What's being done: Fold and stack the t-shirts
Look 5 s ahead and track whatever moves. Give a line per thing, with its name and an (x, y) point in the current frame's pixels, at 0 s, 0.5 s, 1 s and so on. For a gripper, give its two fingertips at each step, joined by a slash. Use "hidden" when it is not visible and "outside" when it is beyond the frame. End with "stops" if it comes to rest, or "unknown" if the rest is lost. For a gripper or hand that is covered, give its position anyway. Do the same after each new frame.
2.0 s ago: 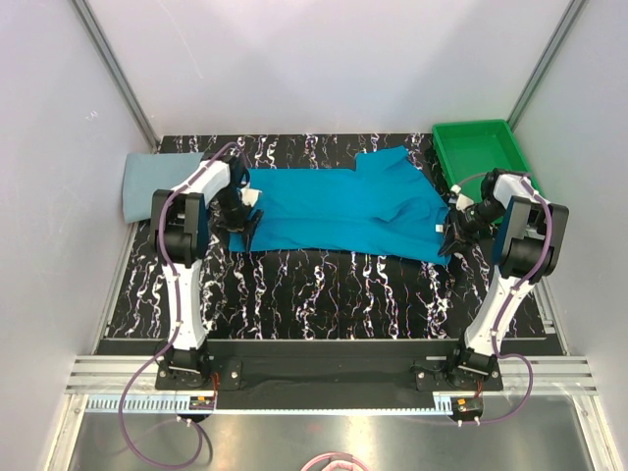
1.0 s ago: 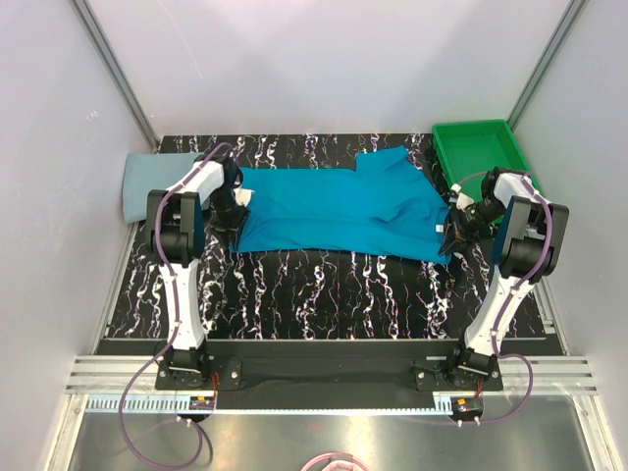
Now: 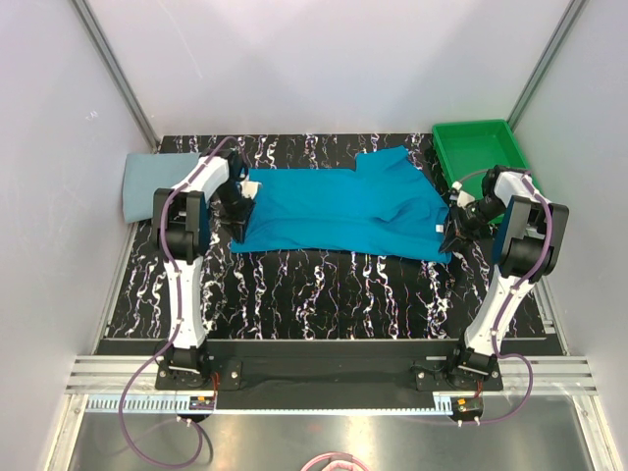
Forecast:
teal t-shirt: (345, 209) (344, 210) (342, 215) (341, 215) (341, 215) (341, 215) (341, 215) (341, 215) (341, 215) (341, 217) (340, 220)
robot's left gripper: (240, 242)/(243, 242) (238, 244)/(238, 244) (233, 245)/(233, 245) (217, 217)/(237, 221) (260, 224)/(278, 230) (264, 234)/(281, 240) (266, 239)/(283, 245) (268, 242)/(284, 248) (241, 197)/(266, 207) (247, 203)/(271, 213) (248, 219)/(271, 227)
robot's right gripper: (441, 252)/(441, 252) (441, 254)/(441, 254) (442, 261)/(442, 261) (449, 240)/(463, 242) (415, 209)/(424, 210) (388, 222)/(395, 224) (375, 232)/(382, 234) (372, 212)/(379, 213) (394, 183)/(407, 183) (394, 201)/(406, 203) (392, 207)/(404, 210)

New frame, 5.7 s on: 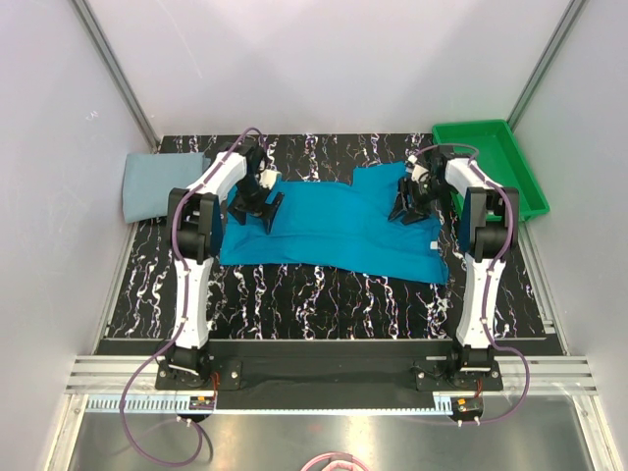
teal t-shirt: (339, 225) (339, 224) (340, 223) (339, 227) (336, 231) (334, 236) stops
robot's left gripper: (245, 226)/(269, 233) (244, 214)/(270, 224) (247, 243)/(271, 250) (239, 252)/(264, 257) (235, 260)/(260, 266) (232, 264)/(257, 270) (230, 167)/(257, 174) (229, 185)/(253, 192) stops
robot's right gripper: (389, 222)/(400, 225) (392, 216)/(403, 219) (393, 210)/(405, 212) (394, 210)/(406, 212) (394, 218)/(406, 220) (393, 227)/(406, 229) (395, 159)/(409, 160) (393, 172)/(406, 174) (391, 170)/(405, 172) (390, 174)/(396, 175) (385, 180)/(385, 180)

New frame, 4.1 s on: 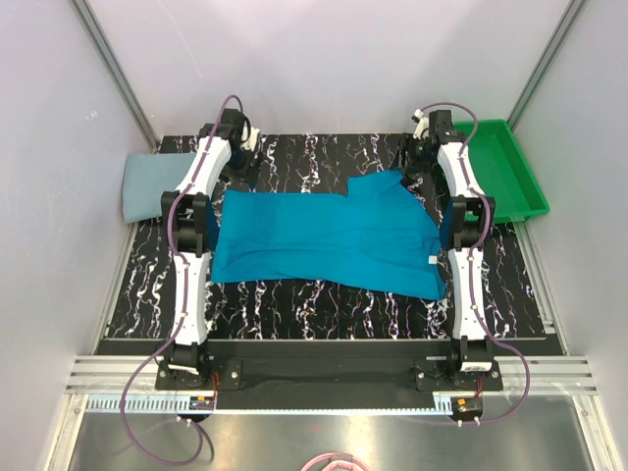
robot's left gripper: (228, 182)/(252, 188) (228, 183)/(253, 188) (229, 187)/(254, 193) (221, 187)/(246, 191) (225, 193)/(242, 194) (234, 192)/(234, 192) (231, 186)/(231, 186) (228, 178)/(228, 178) (230, 184)/(230, 184) (231, 195)/(231, 195) (229, 215)/(229, 215)
robot's right gripper: (391, 170)/(404, 172) (389, 176)/(394, 177) (385, 179)/(385, 179) (386, 177)/(386, 177) (386, 177)/(386, 177) (389, 177)/(389, 177) (398, 166)/(398, 166) (400, 165)/(400, 165) (410, 178)/(410, 178) (411, 191)/(411, 191) (413, 207)/(413, 207)

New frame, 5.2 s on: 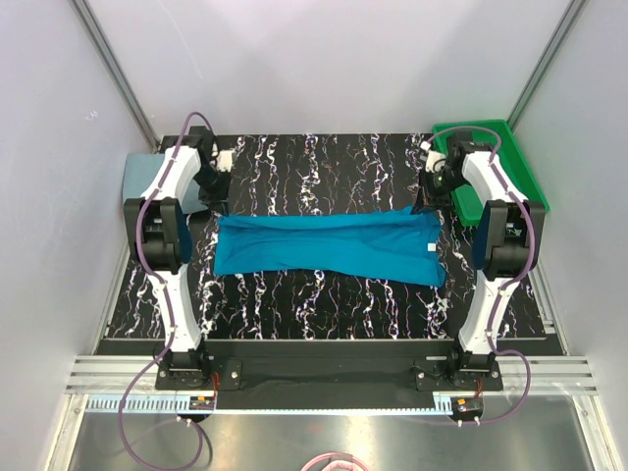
robot's left gripper: (227, 215)/(227, 215) (219, 215)/(219, 215) (222, 227)/(223, 227) (215, 229)/(228, 229) (232, 220)/(243, 221) (236, 237)/(246, 237) (233, 252)/(243, 252) (239, 230)/(248, 230) (251, 245)/(259, 245) (250, 250)/(258, 251) (261, 250)/(269, 250)
robot's right gripper: (413, 215)/(413, 215) (413, 224)/(413, 224) (413, 231)/(413, 231) (413, 232)/(413, 232) (412, 233)/(412, 233) (407, 235)/(407, 235) (406, 235)/(406, 235) (405, 225)/(406, 226) (405, 236)/(405, 236) (404, 241)/(409, 242) (398, 216)/(403, 217)

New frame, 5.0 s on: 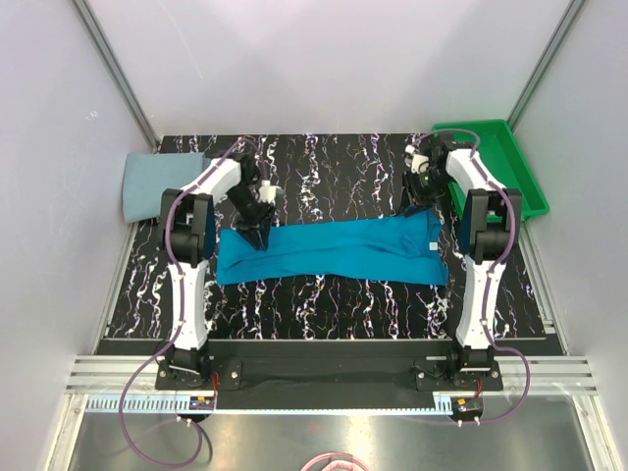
robot's left gripper: (260, 249)/(267, 250) (271, 254)/(278, 255) (271, 254)/(279, 256) (271, 254)/(279, 256) (274, 249)/(281, 251) (274, 249)/(281, 250) (273, 251)/(281, 253) (274, 251)/(281, 253) (276, 249)/(283, 250) (278, 248)/(289, 250) (281, 246)/(300, 252)
robot's right gripper: (398, 216)/(404, 216) (386, 223)/(391, 224) (376, 225)/(381, 225) (376, 230)/(376, 230) (373, 247)/(373, 247) (368, 254)/(373, 253) (374, 223)/(379, 222) (387, 239)/(391, 238) (393, 251)/(398, 251) (405, 243)/(412, 242) (405, 234)/(411, 232)

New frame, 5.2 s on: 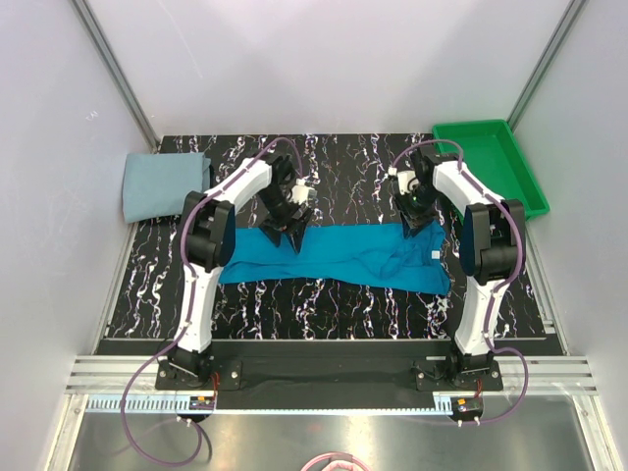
robot's right gripper: (406, 237)/(411, 236) (404, 247)/(410, 245) (405, 247)/(405, 247) (409, 256)/(409, 256) (415, 282)/(415, 282) (397, 253)/(403, 250) (365, 272)/(367, 270) (370, 280)/(374, 277) (373, 277)/(375, 276) (363, 267)/(363, 267) (359, 279)/(359, 279)

